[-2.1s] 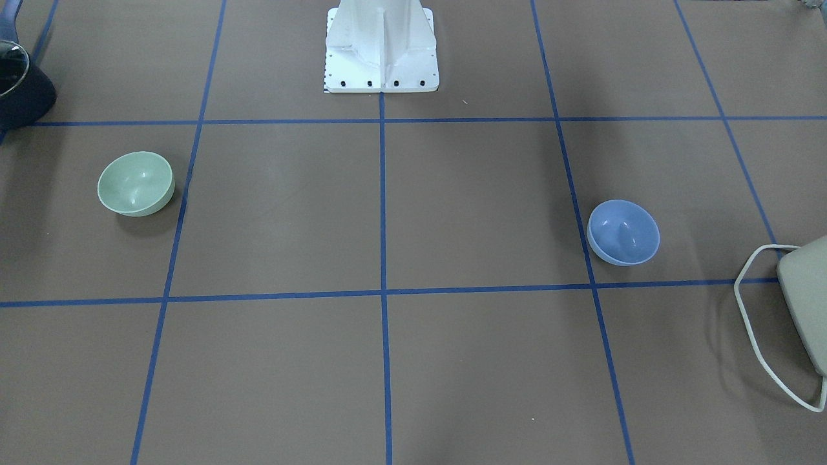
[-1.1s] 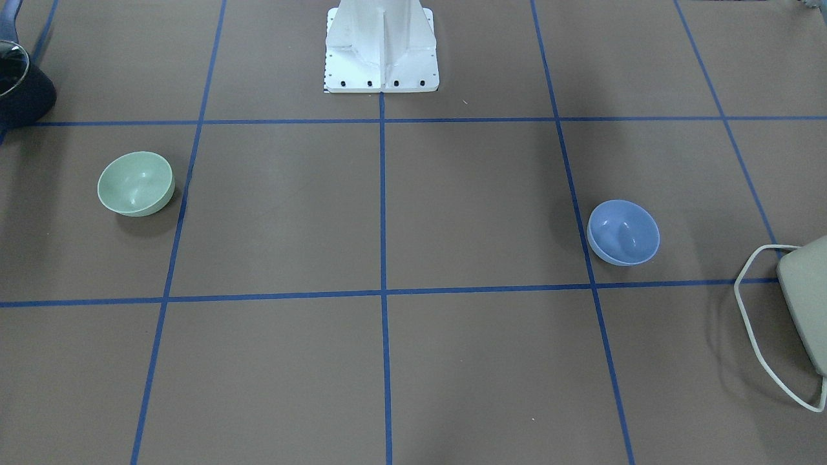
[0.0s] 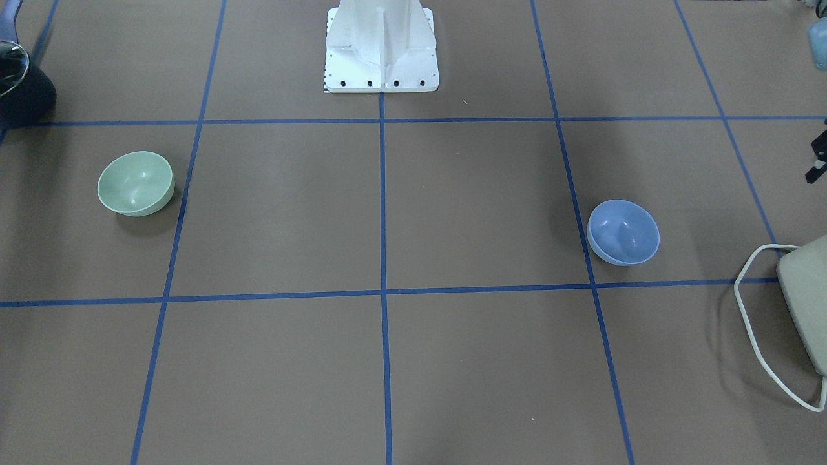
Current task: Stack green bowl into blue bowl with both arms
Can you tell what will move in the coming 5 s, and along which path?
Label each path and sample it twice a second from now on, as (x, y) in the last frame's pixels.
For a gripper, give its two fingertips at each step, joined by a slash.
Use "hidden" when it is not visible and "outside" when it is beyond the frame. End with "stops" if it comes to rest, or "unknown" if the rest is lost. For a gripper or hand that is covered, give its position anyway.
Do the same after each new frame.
blue bowl: (623, 232) (623, 232) (623, 232) (588, 227) (517, 215) (447, 203) (392, 203) (383, 200) stops
robot's left gripper: outside/(786, 187) (730, 219)/(684, 212) (681, 240)/(641, 234) (649, 244)/(645, 243) (600, 227)/(598, 226) (480, 211)/(478, 211) (418, 210)/(416, 209) (410, 206)/(408, 206) (420, 207)/(399, 205) (483, 189)/(435, 181) (688, 190)/(629, 180)
robot's right gripper: outside outside outside outside outside outside outside outside outside outside (48, 203)/outside

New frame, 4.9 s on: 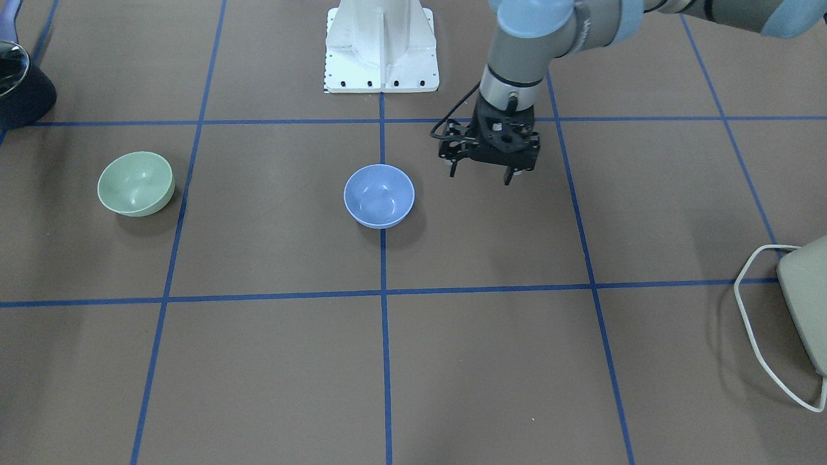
green bowl: (136, 183) (136, 183) (136, 183) (136, 183) (183, 188) (232, 192) (280, 196) (313, 193) (347, 191) (377, 189) (378, 190)
robot's left gripper: (615, 186)/(560, 177) outside/(799, 179) outside outside outside outside stops
robot's right gripper: (27, 209)/outside (87, 184)/(35, 191) (119, 179)/(72, 185) (123, 184)/(94, 188) (111, 187)/(108, 187) (142, 201)/(139, 202) (266, 193)/(264, 193) (345, 180)/(342, 179) (346, 185)/(344, 185) (346, 187)/(343, 186) (352, 194)/(341, 193)

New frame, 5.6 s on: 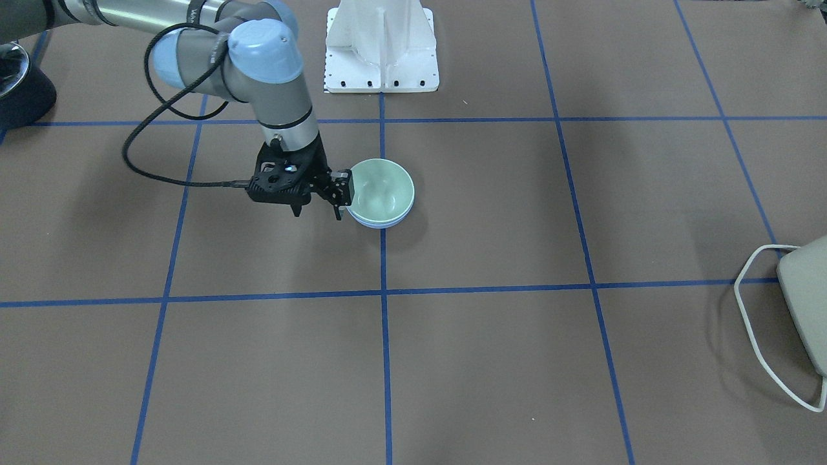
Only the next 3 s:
robot's right gripper: (304, 234)/(258, 231) (134, 276)/(74, 279) outside outside outside stops

